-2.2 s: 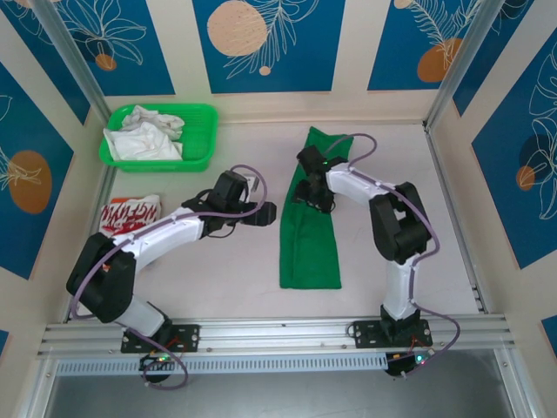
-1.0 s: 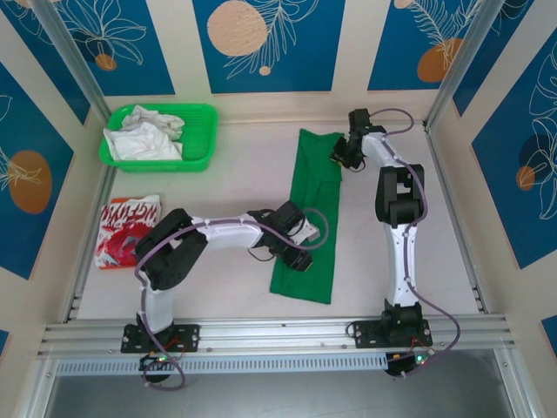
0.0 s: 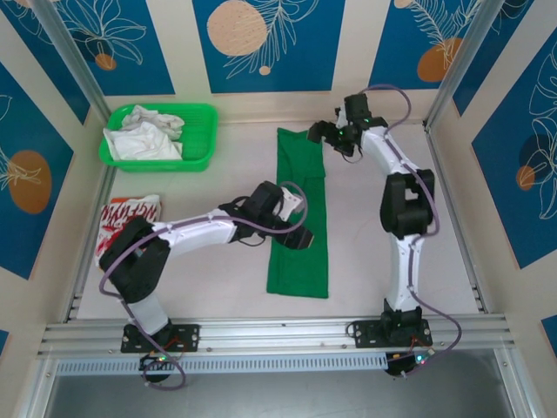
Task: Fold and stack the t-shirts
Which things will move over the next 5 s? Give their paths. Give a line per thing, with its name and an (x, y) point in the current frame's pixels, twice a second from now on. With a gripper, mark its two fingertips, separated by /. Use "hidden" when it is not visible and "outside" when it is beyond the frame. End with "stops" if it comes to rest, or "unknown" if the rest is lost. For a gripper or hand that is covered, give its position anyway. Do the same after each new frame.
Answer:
green t-shirt: (298, 216) (298, 216) (298, 216) (298, 216) (298, 216) (299, 217) (302, 216) (301, 204) (300, 196) stops
robot's left gripper: (292, 228)/(310, 239) (249, 208)/(273, 211) (239, 200)/(264, 201) (238, 205)/(263, 206) (236, 208)/(261, 209) stops
robot's right gripper: (311, 139)/(334, 148) (308, 188)/(335, 180) (284, 274)/(292, 245) (292, 297)/(293, 277) (295, 291)/(295, 280) (298, 289)/(298, 288) (302, 267)/(302, 266) (299, 221)/(299, 219) (299, 204)/(299, 203) (300, 197)/(300, 196) (300, 194)/(300, 193)

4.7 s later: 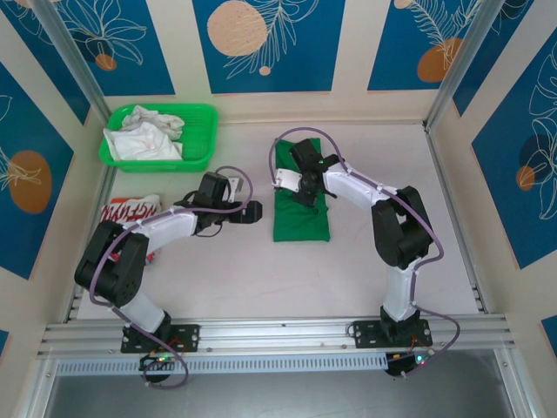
green t-shirt: (300, 192) (300, 192) (300, 192) (299, 194) (298, 196) (297, 199) (295, 209) (294, 219) (293, 225) stops
robot's left gripper: (234, 209)/(259, 210) (234, 209)/(259, 210) (237, 208)/(261, 209) (275, 210)/(287, 210) (278, 218)/(286, 218) (274, 224)/(282, 223) (264, 247)/(277, 247) (229, 223)/(251, 218) stops
robot's right gripper: (299, 194)/(300, 193) (301, 196)/(301, 195) (298, 197)/(306, 177) (314, 198)/(326, 188) (305, 191)/(318, 186) (301, 206)/(313, 202) (300, 234)/(314, 228) (281, 266)/(290, 243) (288, 285)/(288, 268) (288, 278)/(288, 268) (290, 277)/(290, 272)

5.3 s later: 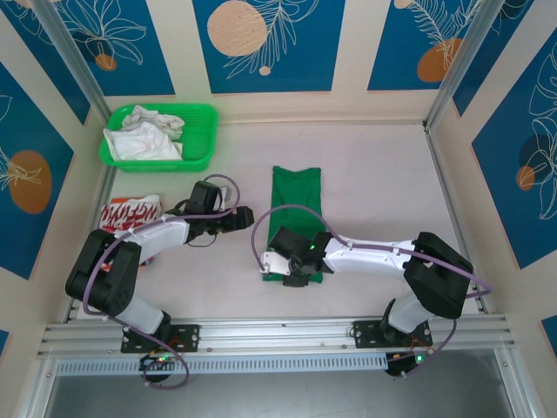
green t-shirt: (294, 226) (294, 231) (295, 236) (295, 239) (296, 239) (297, 239) (297, 240) (297, 236) (297, 228) (297, 223) (297, 218)
robot's left gripper: (230, 223)/(251, 218) (230, 224)/(251, 219) (235, 223)/(255, 218) (260, 206)/(273, 202) (267, 210)/(272, 208) (271, 210)/(275, 209) (275, 211)/(275, 211) stops
robot's right gripper: (290, 278)/(290, 265) (289, 281)/(290, 269) (290, 284)/(290, 283) (292, 286)/(292, 285) (294, 285)/(294, 283) (294, 284)/(294, 283) (295, 285)/(295, 284) (297, 263)/(297, 262) (295, 222)/(295, 221) (295, 202)/(296, 200) (296, 191)/(296, 190)

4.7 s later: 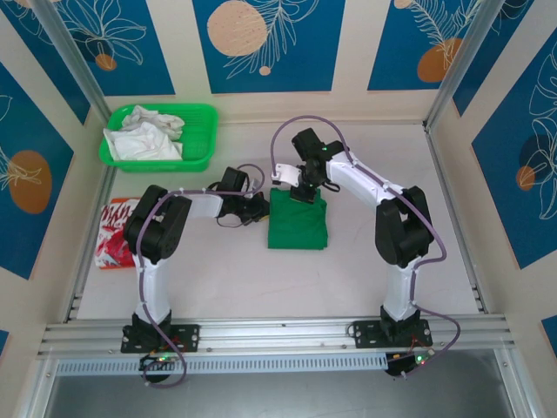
green t-shirt: (297, 220) (298, 216) (298, 214) (298, 213) (296, 214) (290, 221) (286, 223) (287, 218) stops
robot's left gripper: (272, 214)/(272, 214) (273, 214)/(273, 214) (272, 214)/(273, 214) (271, 215)/(271, 215) (255, 216)/(268, 208) (256, 213)/(270, 203) (262, 209)/(266, 207) (268, 201)/(269, 201) stops
robot's right gripper: (295, 196)/(295, 195) (295, 192)/(295, 191) (291, 193)/(292, 189) (291, 190)/(301, 169) (308, 174)/(329, 173) (293, 189)/(303, 191) (292, 190)/(308, 195) (302, 203)/(317, 209) (292, 211)/(300, 214) (292, 205)/(307, 211) (296, 227)/(309, 233)

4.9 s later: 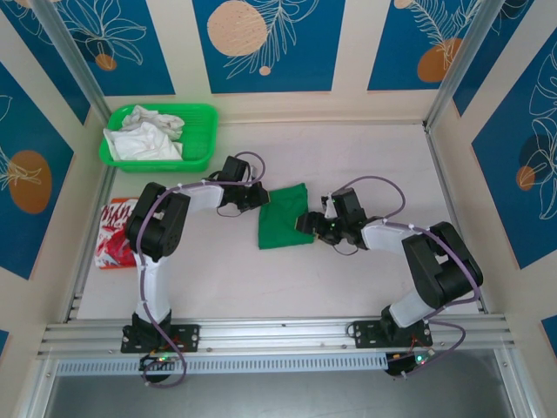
green t-shirt: (285, 218) (282, 218) (281, 219) (280, 220) (278, 221) (277, 222) (272, 225) (235, 215) (229, 214) (223, 213) (221, 212)
robot's left gripper: (268, 202)/(269, 201) (268, 202)/(269, 201) (267, 203)/(268, 202) (266, 203)/(267, 203) (264, 204)/(265, 203) (262, 205)/(263, 205) (242, 201)/(258, 193) (191, 208)/(215, 195) (180, 224)/(202, 209) (189, 221)/(210, 207) (191, 221)/(209, 208)
robot's right gripper: (297, 226)/(312, 233) (292, 230)/(299, 233) (291, 226)/(303, 230) (293, 228)/(301, 231) (285, 227)/(291, 230) (291, 214)/(306, 221) (281, 221)/(288, 224) (242, 210)/(248, 212) (224, 205)/(241, 210) (229, 201)/(243, 203) (237, 205)/(240, 206)

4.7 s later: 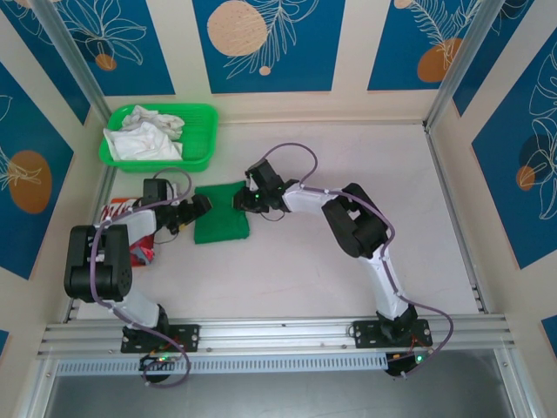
green t-shirt: (221, 212) (221, 212) (222, 211) (221, 210) (209, 213) (183, 220) (156, 223) (139, 224) (132, 222) (128, 224) (120, 228)
robot's left gripper: (190, 221)/(210, 207) (195, 218)/(208, 209) (210, 216)/(218, 210) (215, 210)/(216, 210) (203, 207)/(204, 206) (174, 219)/(175, 219) (144, 218)/(145, 218) (126, 216)/(127, 216) (118, 213)/(120, 213) (110, 218)/(117, 217) (92, 223)/(126, 214)
robot's right gripper: (235, 205)/(241, 206) (237, 205)/(240, 206) (237, 205)/(239, 206) (236, 205)/(244, 207) (246, 204)/(265, 203) (228, 213)/(240, 200) (213, 227)/(218, 205) stops

